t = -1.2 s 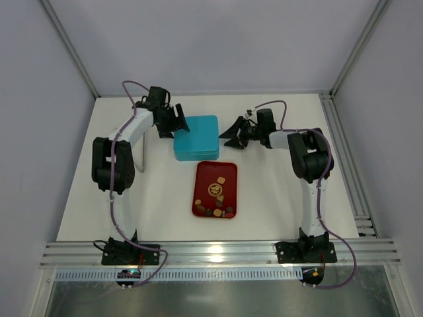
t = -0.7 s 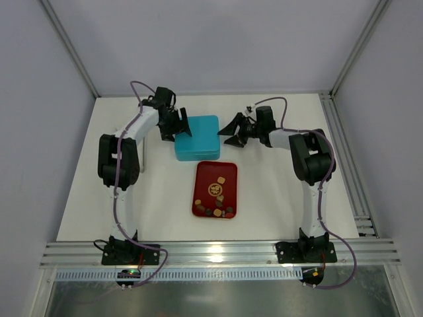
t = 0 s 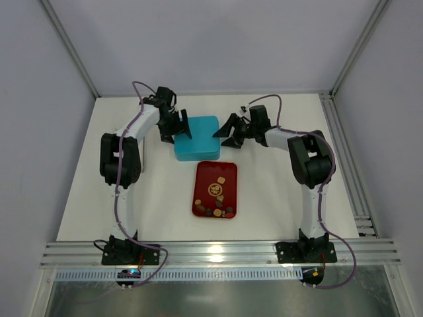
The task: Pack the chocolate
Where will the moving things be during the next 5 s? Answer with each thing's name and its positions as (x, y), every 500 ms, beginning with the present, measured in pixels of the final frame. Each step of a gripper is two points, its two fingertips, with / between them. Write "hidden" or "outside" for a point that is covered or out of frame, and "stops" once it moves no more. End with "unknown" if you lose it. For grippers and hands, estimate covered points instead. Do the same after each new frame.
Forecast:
robot's left gripper: (176, 143)/(191, 138) (179, 142)/(195, 138) (178, 142)/(194, 139) (179, 142)/(194, 139) (182, 145)/(198, 142) (173, 140)/(189, 136) (175, 132)/(190, 127) (177, 130)/(191, 125) (179, 130)/(191, 125) (182, 128)/(191, 124) (182, 128)/(191, 124)
robot's right gripper: (213, 137)/(221, 144) (213, 140)/(221, 145) (216, 140)/(219, 143) (215, 139)/(221, 142) (215, 125)/(225, 131) (216, 123)/(225, 129) (216, 123)/(224, 129) (217, 123)/(223, 128) (218, 122)/(223, 125) (218, 121)/(222, 123) (219, 120)/(222, 121)

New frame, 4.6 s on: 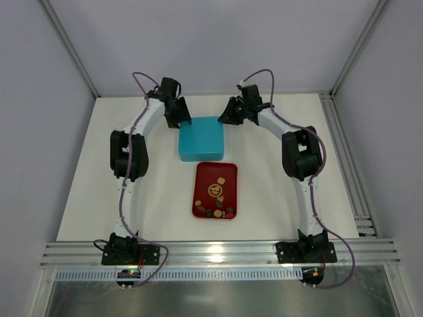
teal square box with lid: (201, 139) (201, 139) (201, 139) (201, 139) (201, 139) (201, 139) (197, 145) (198, 148) (203, 150) (208, 151) (208, 151)
red tray with chocolates: (215, 190) (215, 190) (215, 190) (215, 190) (215, 190) (215, 190) (216, 196) (216, 199) stops
robot's left gripper: (182, 128)/(191, 124) (181, 128)/(191, 124) (179, 129)/(191, 125) (181, 129)/(192, 126) (182, 129)/(192, 127) (182, 130)/(191, 128) (180, 134)/(190, 133) (179, 137)/(191, 136) (184, 141)/(197, 137) (185, 141)/(200, 136) (171, 133)/(187, 130)
robot's right gripper: (218, 121)/(222, 122) (218, 120)/(222, 121) (214, 123)/(222, 125) (215, 122)/(222, 124) (216, 122)/(221, 124) (216, 124)/(221, 125) (216, 133)/(220, 134) (212, 137)/(219, 138) (216, 134)/(224, 136) (218, 128)/(228, 131) (233, 106)/(248, 110)

